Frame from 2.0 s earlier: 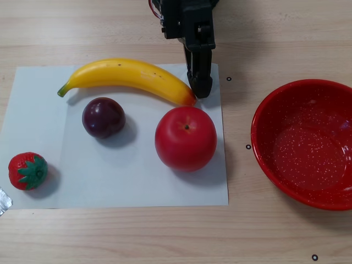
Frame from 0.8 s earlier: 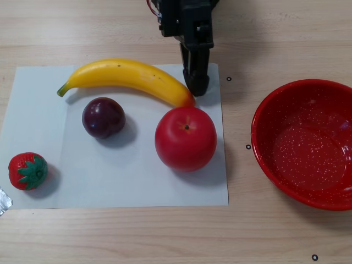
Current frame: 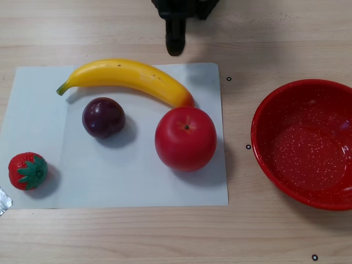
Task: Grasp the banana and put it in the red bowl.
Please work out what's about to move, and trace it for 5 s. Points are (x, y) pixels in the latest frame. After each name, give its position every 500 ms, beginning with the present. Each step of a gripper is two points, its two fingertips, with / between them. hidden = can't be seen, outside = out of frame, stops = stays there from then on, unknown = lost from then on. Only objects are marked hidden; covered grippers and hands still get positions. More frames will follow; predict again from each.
yellow banana: (129, 78) (129, 78) (129, 78) (129, 78) (129, 78) (129, 78) (129, 78) (129, 78) (129, 79) (129, 85) (120, 76)
dark purple plum: (104, 118) (104, 118) (104, 118) (104, 118) (104, 118) (104, 118) (104, 118) (104, 118) (104, 118) (117, 144) (133, 193)
black gripper: (175, 53)/(175, 52) (155, 42)/(155, 41) (144, 63)/(144, 56) (141, 88)/(141, 57) (142, 100)/(141, 58) (145, 109)/(141, 60) (144, 118)/(139, 62) (142, 124)/(138, 64) (141, 123)/(136, 65) (134, 109)/(132, 68) (122, 98)/(123, 58)

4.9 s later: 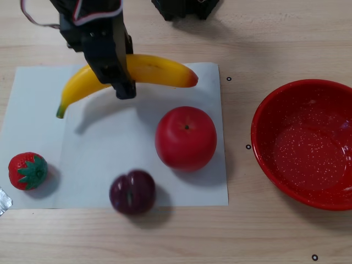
yellow banana: (124, 75) (101, 80) (176, 92) (292, 61) (311, 75) (305, 100) (321, 124) (328, 128) (326, 127) stops
black gripper: (127, 96)/(126, 58) (103, 103)/(111, 61) (184, 118)/(184, 73) (312, 83)/(274, 44) (337, 88)/(288, 51) (336, 104)/(284, 66) (336, 110)/(291, 79) (312, 93)/(297, 86) (243, 61)/(239, 61) (198, 76)/(197, 74) (192, 99)/(191, 98)

